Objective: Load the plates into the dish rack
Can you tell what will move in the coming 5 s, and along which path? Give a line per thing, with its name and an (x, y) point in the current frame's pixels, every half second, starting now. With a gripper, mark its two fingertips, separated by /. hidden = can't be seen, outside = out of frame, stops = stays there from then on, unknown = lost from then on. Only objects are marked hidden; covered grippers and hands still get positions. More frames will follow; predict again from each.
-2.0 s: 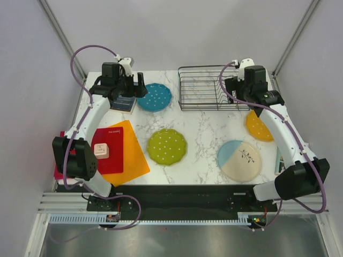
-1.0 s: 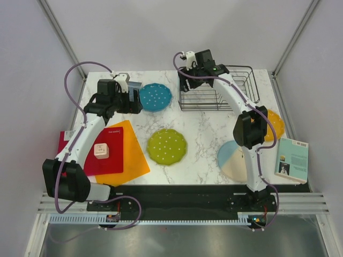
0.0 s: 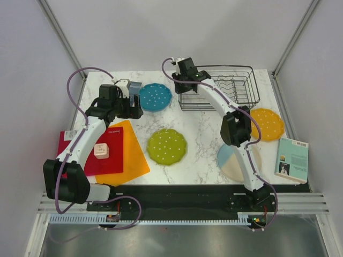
black wire dish rack: (218, 88) (211, 87) (214, 92) (214, 96) (217, 94) (219, 92) stops
green dotted plate: (167, 147) (167, 147) (167, 147) (167, 147) (167, 147) (167, 147) (167, 147) (167, 147) (167, 147) (168, 150) (170, 155)
robot's left gripper: (126, 111)/(142, 112) (127, 111)/(143, 112) (129, 112)/(144, 113) (130, 113)/(145, 114) (131, 115)/(146, 116) (133, 115)/(147, 115) (134, 116)/(148, 117) (140, 134)/(152, 131) (146, 143)/(155, 140) (152, 148)/(153, 148) (154, 152)/(154, 152)
robot's right gripper: (176, 91)/(179, 91) (180, 103)/(180, 103) (204, 117)/(204, 117) (213, 124)/(213, 124) (228, 121)/(228, 121) (232, 119)/(232, 119) (231, 118)/(234, 107) (208, 113)/(216, 105) (189, 138)/(197, 136) (187, 144)/(196, 145) (185, 144)/(194, 144)

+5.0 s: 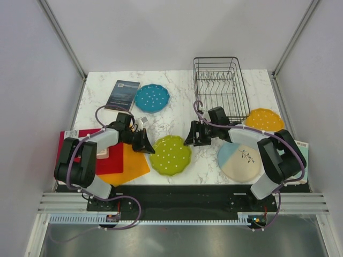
green dotted plate: (170, 155) (171, 149) (172, 133) (205, 80) (225, 64) (232, 65) (234, 65) (232, 76) stops
robot's left gripper: (154, 152)/(154, 152) (155, 145)/(155, 145) (148, 130)/(156, 130) (135, 104)/(148, 107) (136, 107)/(149, 108) (137, 108)/(150, 110) (139, 109)/(152, 111) (142, 109)/(155, 111) (159, 120)/(171, 122) (181, 143)/(191, 145) (160, 135)/(172, 134)
robot's right gripper: (185, 144)/(193, 145) (184, 145)/(187, 145) (185, 124)/(187, 123) (217, 64)/(220, 63) (238, 57)/(242, 57) (240, 60)/(244, 60) (242, 61)/(246, 61) (234, 71)/(243, 70) (271, 76)/(289, 77) (258, 137)/(269, 134) (236, 158)/(236, 158)

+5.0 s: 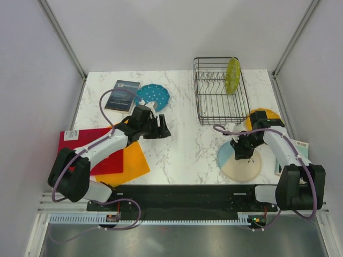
cream and light blue plate: (240, 161) (239, 161) (201, 153) (188, 150) (189, 150) (191, 150) (191, 150) (193, 150) (193, 149) (197, 120) hidden
robot's left gripper: (158, 135)/(170, 134) (145, 129)/(157, 126) (134, 129)/(147, 125) (146, 143)/(157, 139) (161, 149)/(169, 146) (170, 150)/(171, 149) (171, 150)/(171, 150) (172, 150)/(172, 150) (173, 151)/(175, 150) (139, 105)/(152, 103) (129, 116)/(143, 112)
robot's right gripper: (235, 158)/(235, 158) (217, 157)/(217, 157) (182, 147)/(182, 147) (187, 135)/(194, 130) (214, 148)/(223, 152) (208, 147)/(215, 154) (204, 146)/(211, 153) (204, 148)/(208, 152) (206, 148)/(207, 148) (211, 127)/(212, 126) (224, 56)/(226, 56)

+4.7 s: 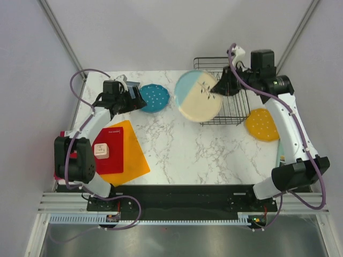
cream and light blue plate: (199, 96) hidden hidden hidden hidden (229, 76) stops
blue dotted plate: (152, 98) (152, 98) (152, 98) (152, 98) (152, 98) (154, 102) (162, 125) (166, 142) (167, 143) (170, 147) (176, 152)
robot's left gripper: (132, 108)/(146, 104) (129, 116)/(144, 112) (131, 115)/(146, 111) (133, 116)/(147, 112) (146, 99)/(151, 98) (156, 109)/(156, 109) (170, 138)/(170, 138) (166, 147)/(175, 152) (141, 141)/(151, 140) (152, 144)/(154, 143) (159, 150)/(159, 150)
robot's right gripper: (213, 90)/(214, 89) (230, 53)/(232, 53) (231, 56)/(233, 55) (228, 66)/(230, 66) (216, 64)/(227, 61) (198, 70)/(211, 63) (198, 101)/(211, 94) (203, 126)/(217, 120) (203, 139)/(215, 138) (201, 148)/(211, 148) (199, 152)/(208, 157)

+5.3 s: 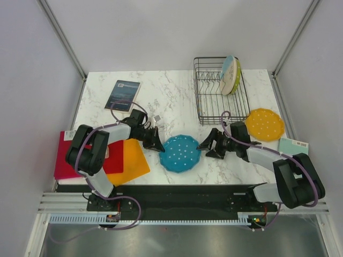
blue dotted plate: (180, 153) (184, 155) (184, 152) (190, 126) (203, 65) (217, 66) (219, 71) (221, 75) (223, 76) stops
robot's left gripper: (164, 151)/(164, 151) (169, 151)/(169, 151) (169, 148)/(169, 148) (151, 121)/(159, 120) (136, 109)/(145, 107) (138, 107)/(146, 105) (138, 108)/(146, 106) (140, 111)/(148, 108) (143, 112)/(151, 110) (149, 114)/(157, 113) (143, 112)/(153, 112)
robot's right gripper: (197, 149)/(205, 155) (193, 148)/(198, 151) (192, 148)/(194, 150) (196, 124)/(198, 123) (209, 60)/(214, 59) (221, 59)/(225, 58) (226, 62)/(230, 61) (221, 69)/(225, 68) (229, 58)/(242, 56) (278, 112)/(278, 112) (263, 126)/(263, 126)

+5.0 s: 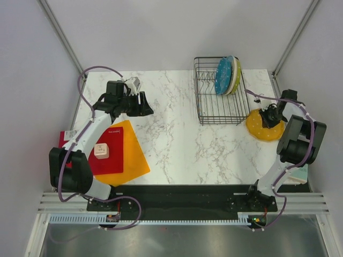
yellow dotted plate: (265, 125) (265, 125) (258, 141) (243, 152) (218, 158) (176, 154) (176, 153) (178, 151) (180, 150) (185, 153) (187, 153)
robot's left gripper: (144, 112)/(153, 112) (140, 110)/(150, 110) (138, 116)/(148, 116) (128, 119)/(138, 118) (118, 122)/(129, 120) (124, 134)/(134, 130) (146, 151)/(154, 148) (157, 153)/(164, 151) (163, 154)/(163, 154) (166, 155)/(166, 155) (170, 155)/(170, 155)
robot's right gripper: (263, 126)/(263, 126) (260, 137)/(260, 137) (253, 154)/(253, 154) (233, 161)/(233, 161) (202, 154)/(202, 154) (171, 139)/(173, 133) (199, 152)/(206, 152) (203, 151)/(211, 154) (198, 153)/(205, 158) (194, 151)/(200, 156) (191, 150)/(196, 154)

